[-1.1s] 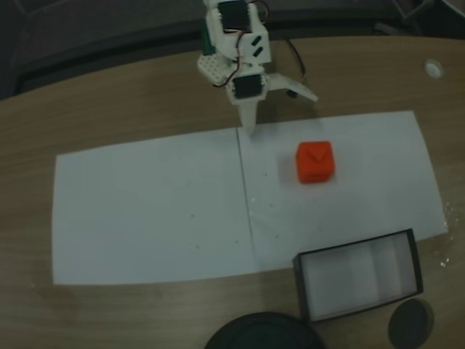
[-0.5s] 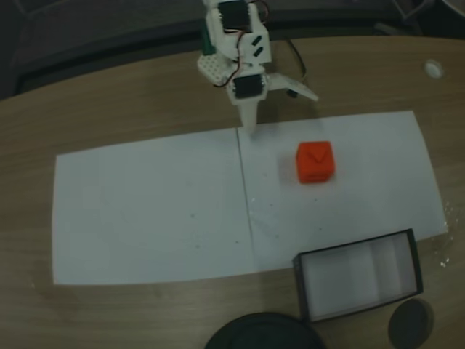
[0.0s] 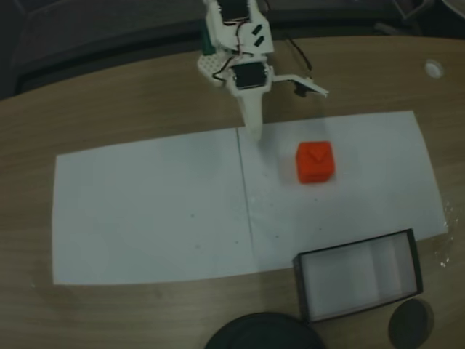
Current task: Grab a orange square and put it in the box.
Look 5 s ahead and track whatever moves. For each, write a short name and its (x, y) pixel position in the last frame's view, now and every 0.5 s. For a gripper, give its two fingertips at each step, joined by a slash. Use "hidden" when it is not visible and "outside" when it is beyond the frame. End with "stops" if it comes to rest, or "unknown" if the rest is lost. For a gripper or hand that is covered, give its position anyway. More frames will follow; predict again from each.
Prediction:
orange cube: (315, 162) (315, 162) (314, 162) (314, 161) (336, 175) (390, 211) (421, 247) (370, 281) (357, 284) stops
gripper: (256, 141)/(257, 142) (299, 116)/(316, 122) (310, 132)/(342, 174) (298, 142)/(322, 187) (306, 151)/(319, 173) (412, 161)/(439, 170) (405, 241)/(426, 258) (359, 270)/(373, 291) (355, 251)/(378, 289) (368, 104)/(368, 104) outside

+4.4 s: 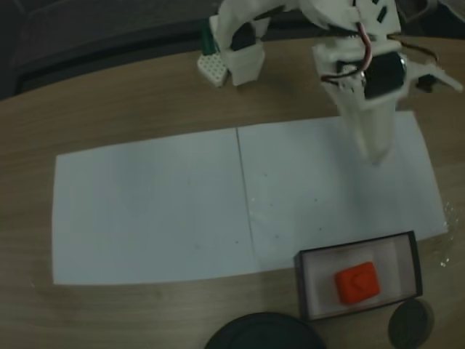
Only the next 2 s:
gripper: (373, 159)/(374, 160) outside outside outside (245, 5)/(245, 5)

